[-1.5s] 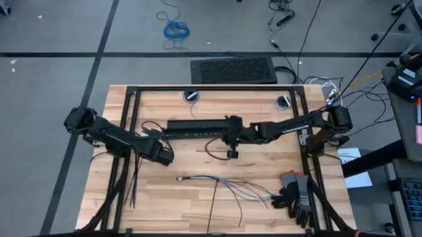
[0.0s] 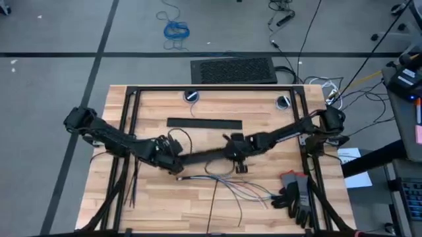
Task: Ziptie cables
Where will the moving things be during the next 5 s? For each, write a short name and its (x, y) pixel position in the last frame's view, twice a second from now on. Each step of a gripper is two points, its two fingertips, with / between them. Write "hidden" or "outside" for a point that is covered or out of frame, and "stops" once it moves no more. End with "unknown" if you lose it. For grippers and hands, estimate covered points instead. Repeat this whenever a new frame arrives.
zip-tied bundle of colored wires: (225, 186) (225, 186) (225, 186) (225, 185) (225, 185) (225, 185) (227, 183) (228, 181) (228, 180) (226, 176) (221, 167)
left gripper: (182, 162)/(181, 158) (184, 169)/(182, 164) (185, 176)/(184, 169) (185, 178)/(184, 172) (186, 179)/(185, 173) (186, 179)/(185, 175) (190, 179)/(189, 176) (194, 180)/(194, 177) (199, 180)/(198, 178) (197, 176)/(196, 173) (187, 168)/(186, 165)
right gripper: (226, 155)/(226, 151) (229, 158)/(229, 150) (233, 161)/(233, 150) (234, 171)/(235, 159) (235, 183)/(236, 171) (236, 195)/(237, 183) (230, 192)/(231, 181) (226, 189)/(227, 176) (227, 182)/(228, 173) (230, 173)/(230, 170) (227, 166)/(227, 163)

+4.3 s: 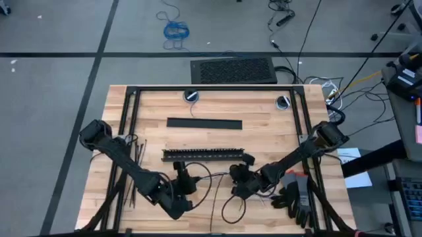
zip-tied bundle of colored wires: (228, 179) (223, 171) (218, 162) (214, 157) (213, 156) (212, 155) (211, 156) (210, 157) (209, 159) stops
left gripper: (200, 179)/(200, 176) (191, 171)/(190, 168) (182, 163)/(181, 160) (176, 158)/(175, 155) (177, 157)/(175, 154) (178, 157)/(176, 154) (178, 156)/(177, 154) (179, 157)/(178, 153) (182, 160)/(180, 153) (185, 163)/(183, 153) (186, 162)/(185, 154)
right gripper: (231, 176)/(231, 173) (228, 169)/(228, 166) (225, 162)/(225, 158) (223, 157)/(223, 154) (223, 156)/(223, 153) (223, 155)/(223, 152) (223, 156)/(223, 153) (224, 166)/(223, 162) (224, 188)/(223, 182) (225, 211)/(222, 201) (239, 221)/(238, 211)

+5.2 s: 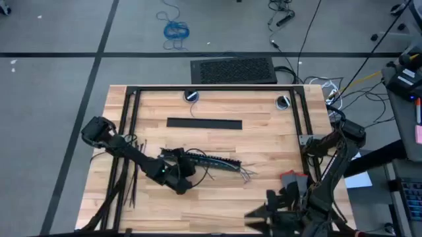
black slotted cable duct: (200, 160) (204, 161) (207, 163) (208, 163) (208, 163) (208, 163) (208, 163) (208, 163) (209, 165) (207, 169) (205, 170)
zip-tied bundle of colored wires: (209, 163) (212, 162) (216, 162) (216, 162) (216, 162) (216, 162) (216, 162) (216, 162) (217, 164) (215, 169) (213, 171)
left gripper: (187, 162)/(186, 155) (192, 165)/(190, 158) (196, 167)/(194, 161) (197, 168)/(195, 162) (197, 168)/(195, 162) (197, 168)/(195, 162) (197, 168)/(195, 162) (197, 168)/(195, 162) (199, 169)/(197, 163) (199, 174)/(197, 165) (202, 175)/(199, 165)
right gripper: (245, 224)/(244, 215) (231, 202)/(232, 196) (218, 179)/(219, 177) (212, 176)/(215, 172) (210, 172)/(214, 169) (209, 171)/(213, 167) (208, 172)/(212, 168) (207, 173)/(210, 170) (208, 178)/(209, 174) (212, 192)/(212, 183) (232, 182)/(233, 172)

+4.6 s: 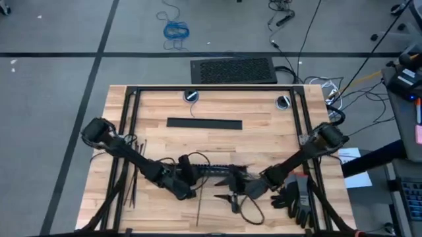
black slotted cable duct: (206, 170) (205, 170) (205, 170) (203, 169) (202, 167) (202, 167) (200, 166) (197, 164) stops
zip-tied bundle of colored wires: (214, 170) (213, 171) (213, 171) (212, 169) (212, 167) (211, 168) (209, 167) (207, 165) stops
left gripper: (199, 175)/(197, 165) (202, 174)/(200, 165) (207, 197)/(207, 192) (204, 193)/(203, 187) (197, 190)/(196, 184) (183, 179)/(179, 172) (174, 172)/(172, 166) (171, 169)/(168, 163) (173, 174)/(171, 168) (179, 183)/(177, 178) (180, 171)/(177, 165)
right gripper: (214, 196)/(214, 185) (236, 178)/(237, 169) (247, 176)/(248, 170) (238, 173)/(239, 168) (235, 176)/(237, 168) (237, 174)/(239, 167) (234, 170)/(236, 165) (231, 167)/(233, 162) (228, 173)/(229, 168) (224, 184)/(225, 178) (215, 174)/(216, 168)

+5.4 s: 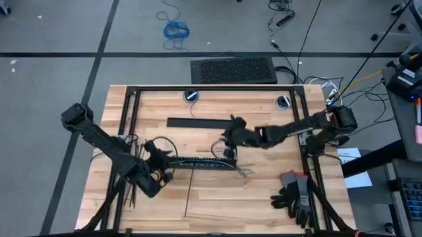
flat black duct cover: (204, 123) (205, 123) (205, 123) (208, 123) (214, 127) (218, 136) (215, 144) stops
left gripper: (178, 159)/(173, 151) (175, 161)/(171, 154) (174, 162)/(171, 155) (177, 160)/(174, 151) (182, 161)/(178, 149) (185, 161)/(181, 151) (187, 148)/(185, 143) (188, 151)/(186, 145) (186, 152)/(183, 146) (183, 156)/(181, 149) (181, 159)/(179, 152)
right gripper: (220, 139)/(222, 134) (224, 132)/(225, 125) (227, 128)/(228, 119) (230, 129)/(231, 122) (234, 135)/(235, 128) (238, 142)/(240, 136) (233, 147)/(235, 142) (229, 141)/(230, 135) (228, 142)/(229, 135) (222, 140)/(224, 134) (221, 144)/(223, 138)

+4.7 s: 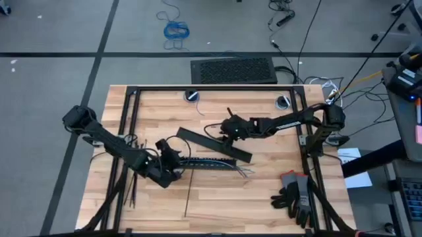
flat black duct cover: (214, 145) (214, 145) (214, 143) (217, 141) (218, 142) (218, 143) (220, 144) (224, 144) (229, 144) (231, 143) (229, 146)
left gripper: (183, 159)/(181, 151) (181, 160)/(179, 153) (181, 160)/(179, 153) (181, 160)/(179, 153) (185, 160)/(184, 150) (190, 161)/(191, 147) (193, 158)/(193, 145) (194, 153)/(194, 144) (194, 148)/(194, 144) stops
right gripper: (218, 138)/(220, 132) (223, 147)/(225, 142) (222, 146)/(224, 141) (223, 143)/(225, 138) (225, 145)/(227, 140) (229, 148)/(230, 143) (230, 148)/(231, 144) (230, 148)/(231, 144) (229, 147)/(230, 144) (229, 149)/(229, 145) (229, 153)/(232, 150)

